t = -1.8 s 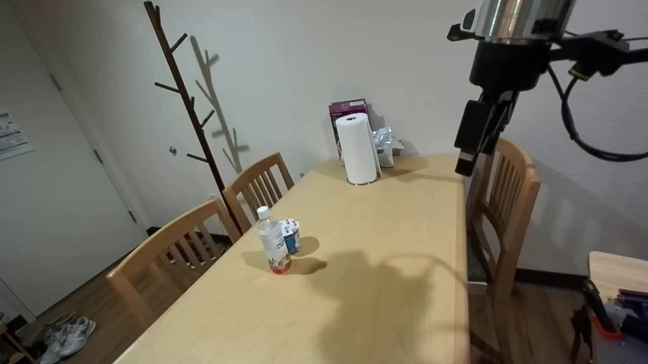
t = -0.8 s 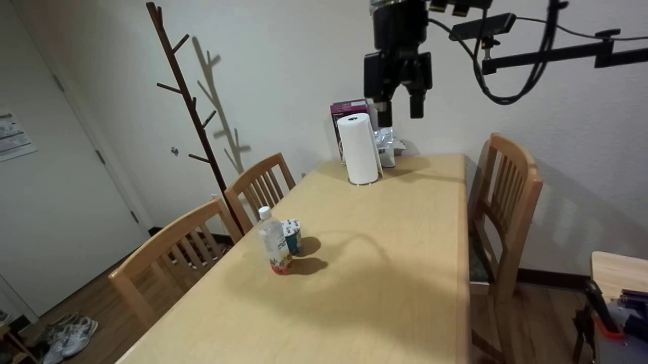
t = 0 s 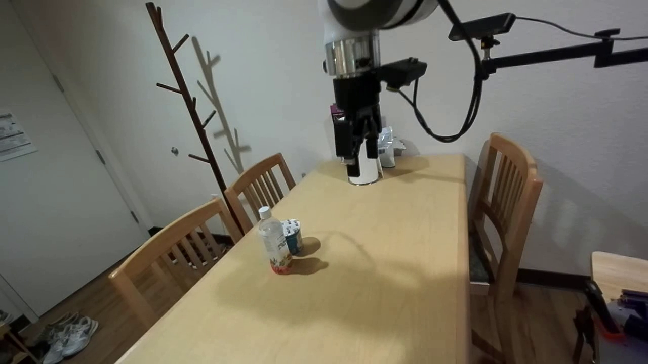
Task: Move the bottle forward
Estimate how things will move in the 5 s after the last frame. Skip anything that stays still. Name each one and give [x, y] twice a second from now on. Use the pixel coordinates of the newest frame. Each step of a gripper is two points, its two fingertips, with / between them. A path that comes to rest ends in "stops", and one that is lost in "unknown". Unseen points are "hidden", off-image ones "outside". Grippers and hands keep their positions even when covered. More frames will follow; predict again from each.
gripper: [373, 158]/[355, 175] [336, 169]/[321, 189] [322, 166]/[307, 185] [299, 190]/[285, 210] [270, 173]/[255, 192] [271, 187]/[253, 206] [278, 193]/[257, 211] [281, 202]/[261, 219] stops

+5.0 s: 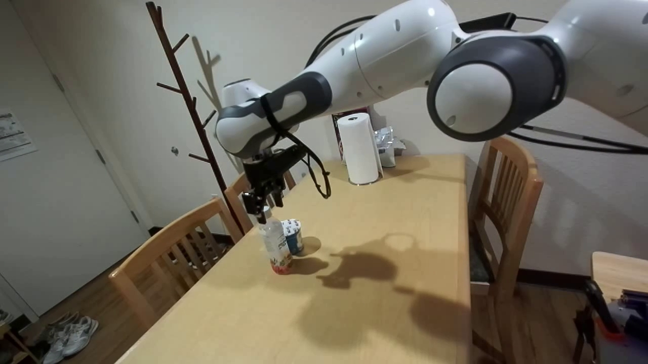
clear plastic bottle with white cap: [274, 242] [274, 242] [274, 242] [274, 241] [273, 240] [279, 241] [291, 248] [311, 258] [342, 268] [374, 270] [390, 283]
gripper: [280, 207]/[264, 222] [279, 203]/[261, 220] [275, 206]/[261, 221] [272, 212]/[265, 218] [270, 208]/[264, 215] [270, 208]/[263, 215] [284, 213]/[278, 220] [304, 225]/[298, 233] [338, 231]/[333, 241] [372, 232]/[366, 242] [388, 239]/[383, 249]

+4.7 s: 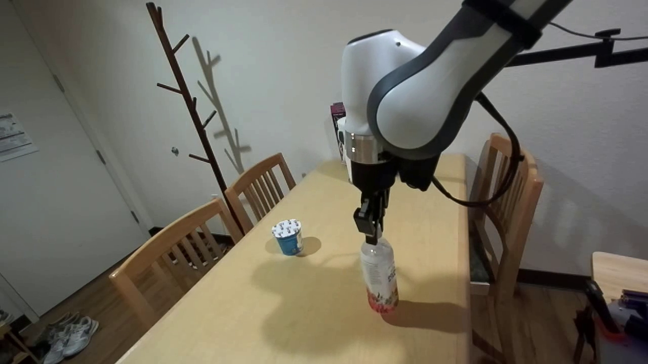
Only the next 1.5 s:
clear plastic bottle with white cap: [379, 271] [395, 287] [401, 292] [408, 290]
gripper: [377, 231]/[372, 242] [392, 243]/[386, 253] [396, 247]/[390, 257] [404, 248]/[402, 259]

